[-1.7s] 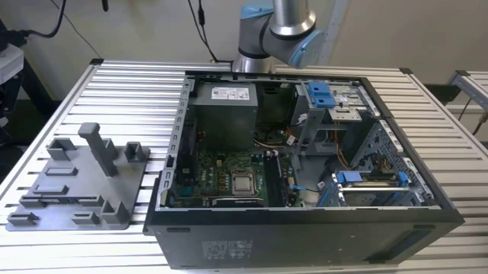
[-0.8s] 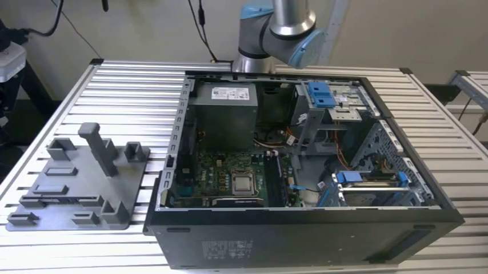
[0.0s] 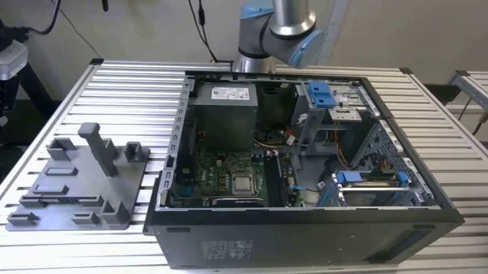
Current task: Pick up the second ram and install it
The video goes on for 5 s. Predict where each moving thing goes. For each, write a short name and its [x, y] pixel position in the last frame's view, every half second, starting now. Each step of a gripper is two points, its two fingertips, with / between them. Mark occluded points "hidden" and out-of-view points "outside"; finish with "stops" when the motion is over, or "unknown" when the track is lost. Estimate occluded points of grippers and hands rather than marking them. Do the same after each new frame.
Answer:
gripper: [6, 144]/[6, 144] [7, 144]/[6, 145] [8, 145]/[7, 145] [8, 145]/[8, 146] [8, 146]/[8, 146] [8, 146]/[8, 147] [8, 146]/[8, 147] [8, 146]/[8, 147] [8, 146]/[8, 147] [12, 143]/[5, 151] [16, 138]/outside

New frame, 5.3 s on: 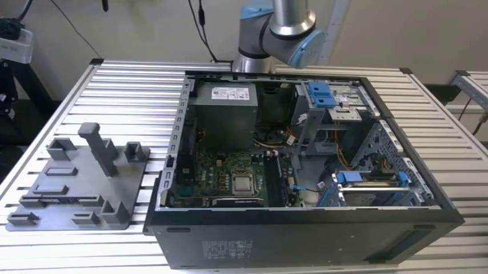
gripper: [16, 138]/outside [16, 138]/[0, 155] [16, 138]/[0, 155] [18, 140]/[3, 157] [21, 141]/[7, 158] [23, 142]/[10, 159] [25, 144]/[12, 161] [26, 146]/[13, 163] [27, 146]/[14, 163] stops

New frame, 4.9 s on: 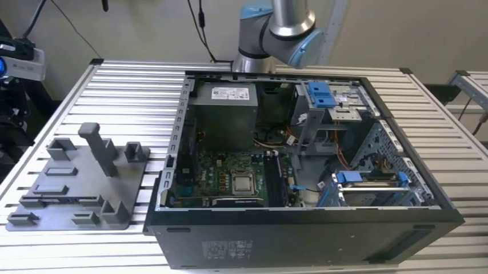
gripper: [29, 149]/[16, 165] [31, 151]/[18, 167] [32, 152]/[20, 169] [34, 154]/[22, 170] [36, 155]/[24, 172] [37, 157]/[26, 173] [39, 158]/[28, 175] [40, 160]/[29, 176] stops

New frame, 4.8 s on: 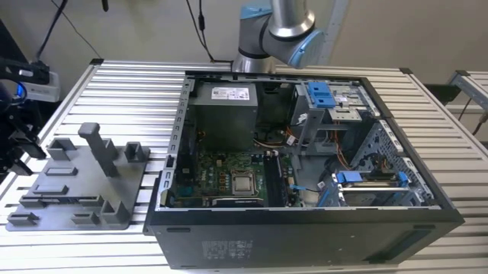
gripper: [41, 161]/[30, 177] [42, 162]/[31, 178] [42, 162]/[31, 178] [42, 162]/[31, 178] [42, 162]/[31, 178] [42, 162]/[31, 178] [43, 163]/[32, 179] [44, 164]/[33, 180] [47, 167]/[36, 183] [49, 170]/[39, 186] [51, 172]/[41, 188]

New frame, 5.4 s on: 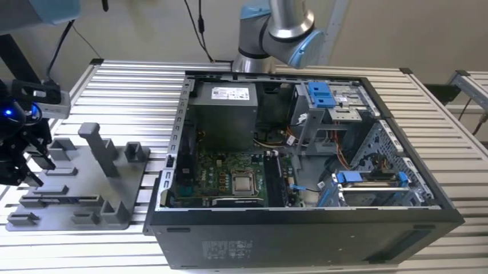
gripper: [51, 172]/[41, 188] [52, 173]/[42, 189] [53, 174]/[43, 190] [55, 176]/[45, 192] [57, 179]/[48, 194] [58, 179]/[50, 195] [58, 179]/[50, 195] [59, 180]/[50, 196] [60, 181]/[51, 197] [60, 184]/[52, 200] [62, 186]/[55, 202]

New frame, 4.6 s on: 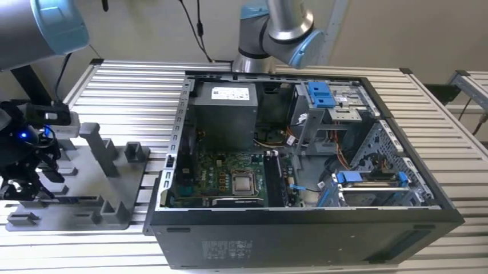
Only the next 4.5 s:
gripper: [61, 185]/[53, 200] [62, 186]/[55, 202] [62, 186]/[55, 202] [63, 187]/[55, 203] [64, 188]/[57, 204] [66, 190]/[59, 206] [67, 192]/[60, 207] stops

